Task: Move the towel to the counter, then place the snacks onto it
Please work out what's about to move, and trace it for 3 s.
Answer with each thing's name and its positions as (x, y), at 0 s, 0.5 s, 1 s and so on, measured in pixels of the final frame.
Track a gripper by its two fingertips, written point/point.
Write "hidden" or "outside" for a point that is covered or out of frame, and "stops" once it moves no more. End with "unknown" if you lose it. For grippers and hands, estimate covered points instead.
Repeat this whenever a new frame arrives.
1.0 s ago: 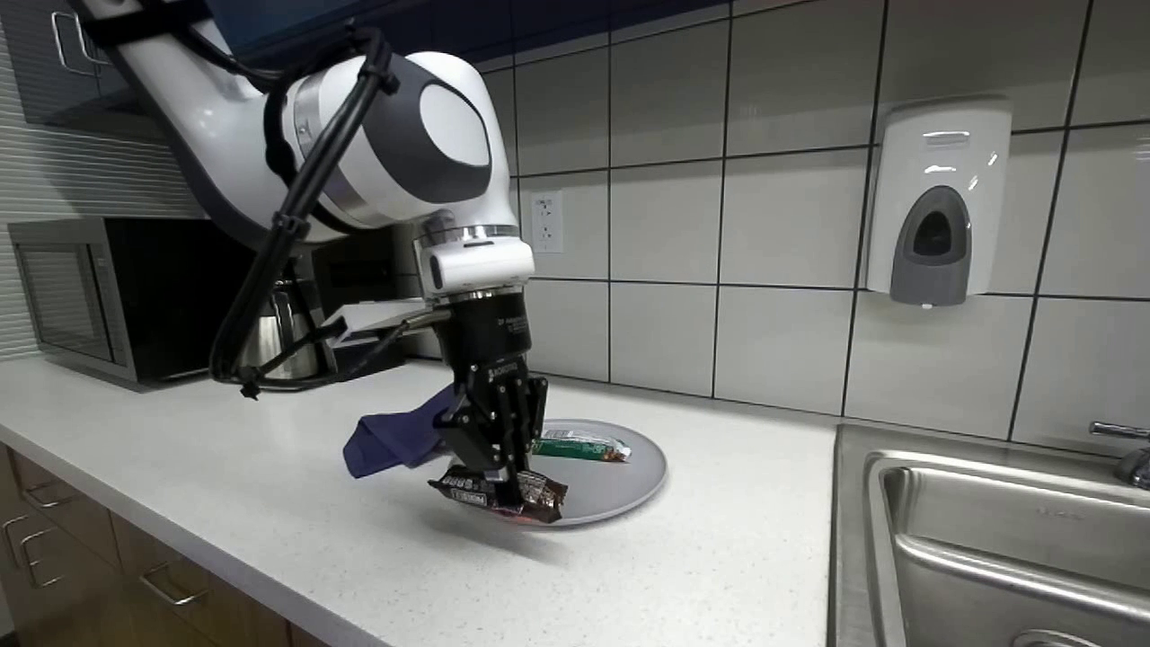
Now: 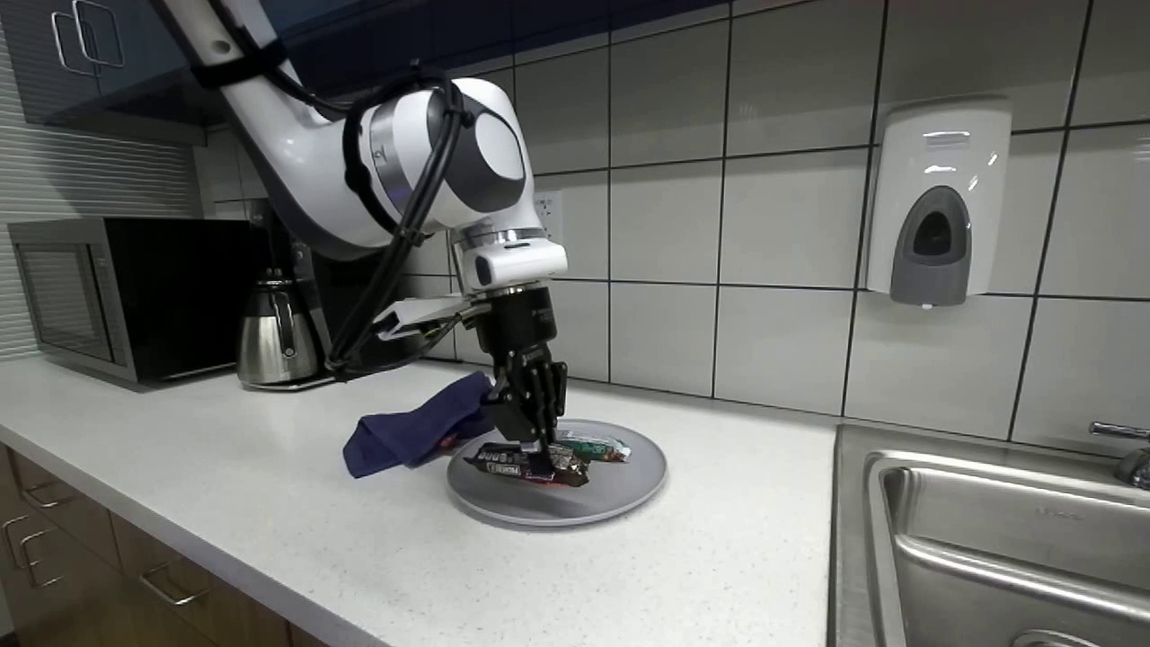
brown candy bar: (528, 465) (531, 479) (533, 492) stops
gripper: (541, 473)/(548, 466) (544, 483)/(550, 477) (537, 488)/(557, 465) (533, 472)/(553, 442) (518, 463)/(526, 434) (492, 441)/(493, 413) (484, 435)/(483, 408)

